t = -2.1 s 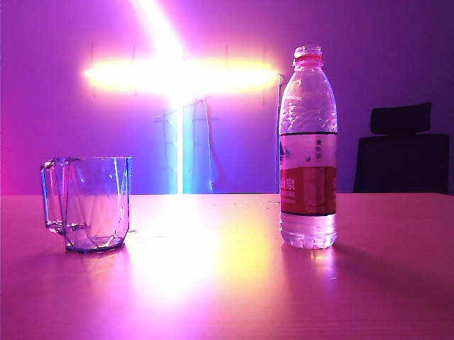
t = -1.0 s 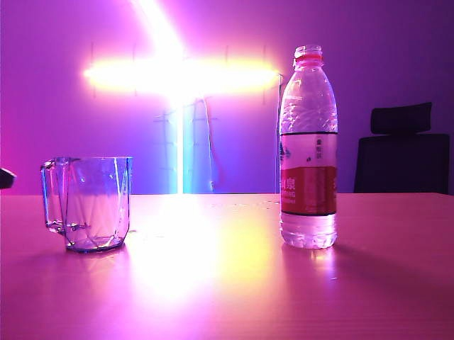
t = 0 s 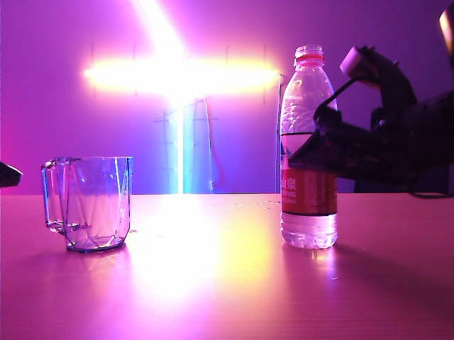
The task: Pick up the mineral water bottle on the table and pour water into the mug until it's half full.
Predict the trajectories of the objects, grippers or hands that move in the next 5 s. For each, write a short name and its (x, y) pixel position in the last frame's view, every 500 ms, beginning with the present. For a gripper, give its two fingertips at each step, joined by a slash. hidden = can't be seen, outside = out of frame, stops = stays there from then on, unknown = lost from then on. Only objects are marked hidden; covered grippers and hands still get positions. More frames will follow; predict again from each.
clear plastic water bottle with red label: (309, 149) (309, 149) (311, 149) (311, 149) (310, 138) (265, 122) (211, 119) (189, 130) (185, 132) (188, 129) (187, 126)
robot's left gripper: (29, 199)/(29, 199) (41, 196)/(41, 196) (48, 176)/(48, 176) (47, 174)/(47, 174) (25, 152)/(25, 152) outside outside stops
robot's right gripper: (292, 163)/(338, 173) (281, 177)/(325, 186) (280, 173)/(314, 179) (283, 173)/(312, 179) (284, 163)/(308, 168) (237, 131)/(255, 131) (207, 151)/(221, 139) (193, 163)/(203, 145) (202, 162)/(206, 140) (209, 152)/(210, 129) (208, 148)/(207, 124)

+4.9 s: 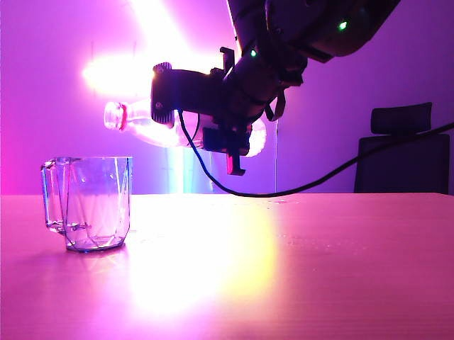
clear plastic water bottle with red label: (187, 126) (187, 125) (190, 123) (193, 119) (193, 113) (195, 114) (197, 121) (208, 91) (267, 129) (274, 144) (280, 147)
robot's right gripper: (208, 148)/(207, 124) (208, 145)/(206, 121) (212, 137)/(209, 113) (215, 136)/(211, 111) (214, 128)/(211, 104) (217, 134)/(215, 110) (217, 146)/(219, 123) (204, 122)/(225, 115) (246, 157)/(269, 159) (248, 169)/(276, 172) (252, 171)/(301, 177)

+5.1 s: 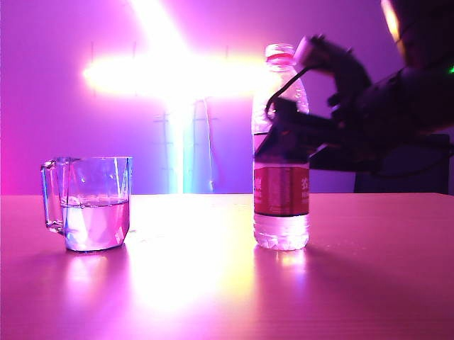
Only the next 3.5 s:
robot's right gripper: (256, 158)/(307, 165) (298, 108)/(352, 126) (385, 7)/(386, 8) outside outside outside outside outside

